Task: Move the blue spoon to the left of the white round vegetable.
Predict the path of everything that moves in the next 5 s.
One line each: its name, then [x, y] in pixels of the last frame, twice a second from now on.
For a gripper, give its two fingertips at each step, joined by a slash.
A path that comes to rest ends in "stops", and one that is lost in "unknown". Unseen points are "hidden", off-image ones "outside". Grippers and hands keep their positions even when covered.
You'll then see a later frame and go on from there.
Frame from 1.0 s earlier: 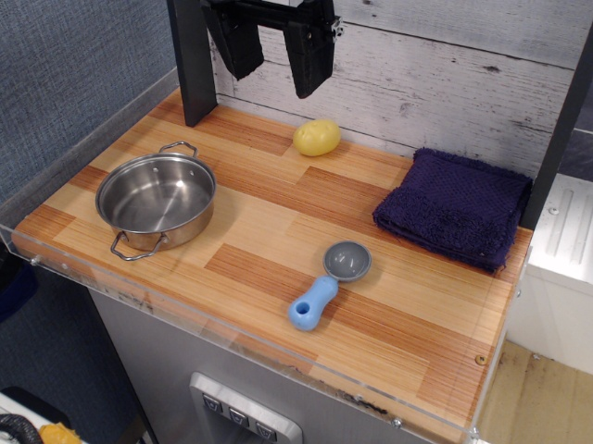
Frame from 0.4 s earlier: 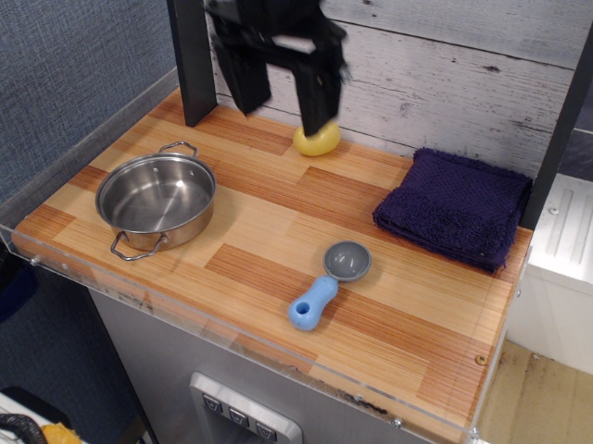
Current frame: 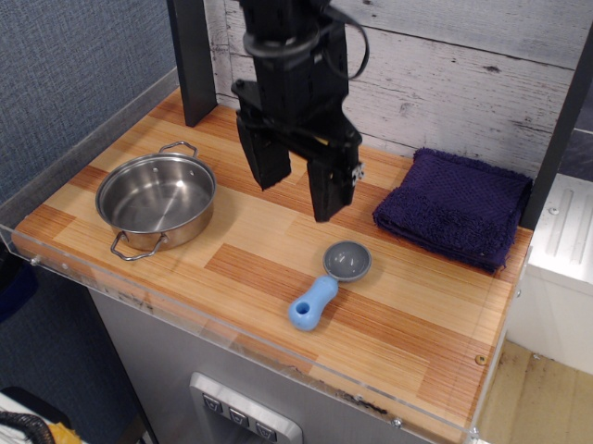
blue-handled spoon with gray bowl: [330, 284] [330, 284] [330, 284] [328, 283] [326, 282] [373, 251] [385, 200] [334, 136] [282, 100] [264, 109] [261, 116]
black gripper: [270, 187]/[326, 219] [277, 240]/[329, 281] [296, 280]/[346, 322] [292, 300]/[331, 335] [290, 298]/[317, 323] [335, 265]/[361, 291] [359, 226]/[388, 245] [311, 163]/[343, 178] [264, 131]/[301, 138] [249, 143]/[287, 142] [252, 152]/[288, 144]

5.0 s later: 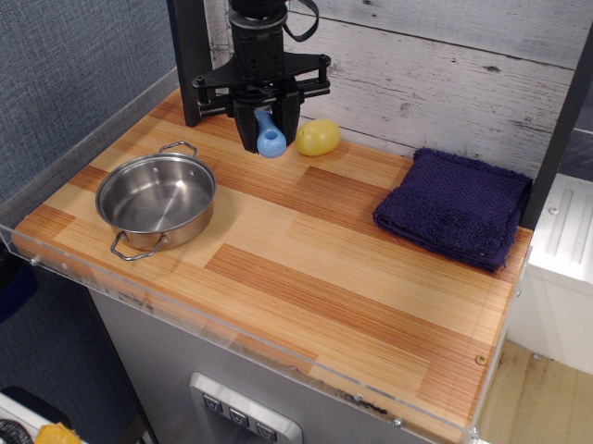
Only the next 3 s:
blue-handled spoon with gray bowl: [261, 116] [238, 124] [215, 132] [212, 137] [220, 142] [222, 144] [225, 146]
black gripper: [252, 152]/[288, 144] [231, 159]/[265, 151] [210, 166]/[243, 157] [207, 168]/[240, 157] [214, 172]/[250, 157] [209, 174]/[254, 156] [204, 176]/[258, 155]

